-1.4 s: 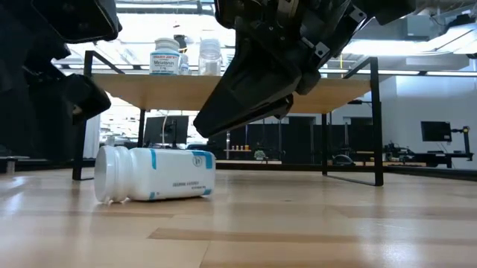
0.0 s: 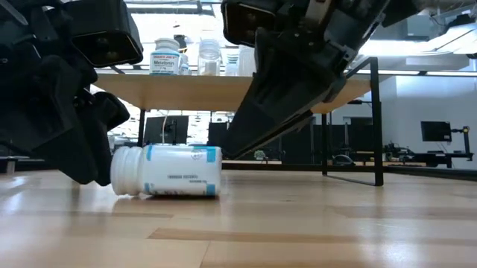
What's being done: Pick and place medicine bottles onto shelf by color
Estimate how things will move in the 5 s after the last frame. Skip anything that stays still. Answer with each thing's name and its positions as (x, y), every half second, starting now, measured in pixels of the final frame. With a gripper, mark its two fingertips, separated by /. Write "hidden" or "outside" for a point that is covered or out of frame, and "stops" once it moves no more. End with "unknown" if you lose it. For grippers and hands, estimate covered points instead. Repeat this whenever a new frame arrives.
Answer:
white melatonin bottle with blue label: (167, 170) (169, 172) (171, 173) (189, 164) (204, 155) (210, 151) stops
robot's left gripper: (105, 184)/(87, 182) (100, 187)/(83, 187) (111, 183)/(96, 183) (139, 147)/(123, 143) (173, 116)/(163, 111) (220, 99)/(215, 92) (222, 97)/(217, 91) (210, 66)/(202, 60) (131, 80)/(117, 74) (100, 75)/(74, 51) (132, 76)/(136, 48)
robot's right gripper: (223, 150)/(226, 156) (209, 143)/(212, 145) (211, 142)/(214, 143) (222, 150)/(225, 152) (232, 157)/(235, 159) (248, 180)/(249, 180) (246, 172)/(247, 173) (265, 170)/(264, 171) (332, 86)/(324, 94) outside outside

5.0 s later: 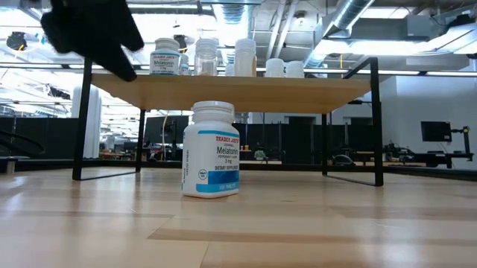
white melatonin bottle with blue label: (211, 150) (211, 150) (211, 150) (211, 150) (211, 150) (211, 150) (210, 150) (179, 58) hidden (133, 4) (151, 20)
robot's left gripper: (132, 76)/(136, 48) (120, 76)/(124, 21) (192, 135)/(237, 113) (184, 111)/(226, 98) (183, 123)/(223, 120) (190, 133)/(229, 133) (198, 151)/(227, 153) (183, 84)/(188, 82) outside outside (147, 40)/(145, 35)

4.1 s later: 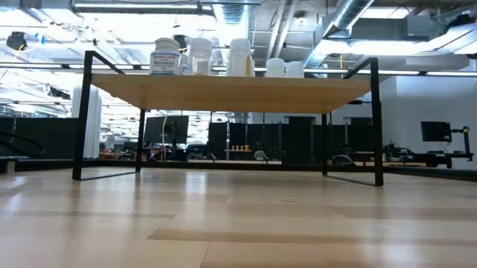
white melatonin bottle with blue label: hidden (133, 4) (157, 25) (164, 41) (163, 50) (167, 49) (164, 51) (164, 53) (164, 53) stops
robot's left gripper: outside outside (156, 42)/(154, 37) (164, 51)/(161, 46) (167, 52)/(163, 46) (175, 38)/(171, 31) (164, 44)/(161, 37) (164, 44)/(162, 38) (164, 44)/(162, 37) (165, 44)/(164, 36) (169, 42)/(167, 34)
robot's right gripper: outside outside outside outside outside outside outside outside outside (397, 11)/(392, 16) (378, 64)/(374, 67)

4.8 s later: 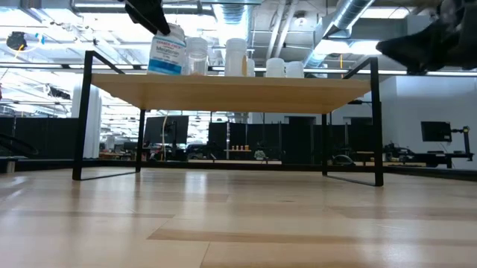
robot's left gripper: (169, 41)/(167, 34) (169, 42)/(167, 34) (169, 42)/(167, 34) (169, 42)/(167, 34) (170, 42)/(167, 34) (170, 42)/(167, 35) (170, 42)/(168, 35) (175, 40)/(173, 31) (186, 15)/(185, 5) outside outside
robot's right gripper: (378, 43)/(376, 46) (378, 72)/(374, 74) (375, 75)/(371, 78) stops

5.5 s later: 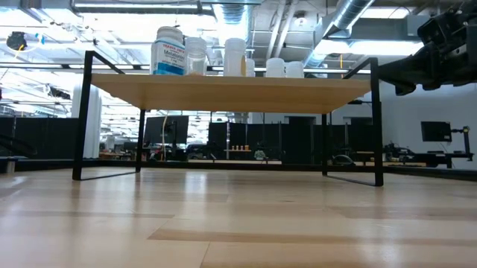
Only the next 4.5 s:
robot's left gripper: outside (124, 1)/outside (121, 38)/(109, 17) (113, 53)/(99, 33) (108, 46)/(86, 25) (107, 63)/(91, 40) (117, 55)/(97, 34) (124, 55)/(104, 38) (126, 62)/(107, 46) (126, 63)/(107, 47)

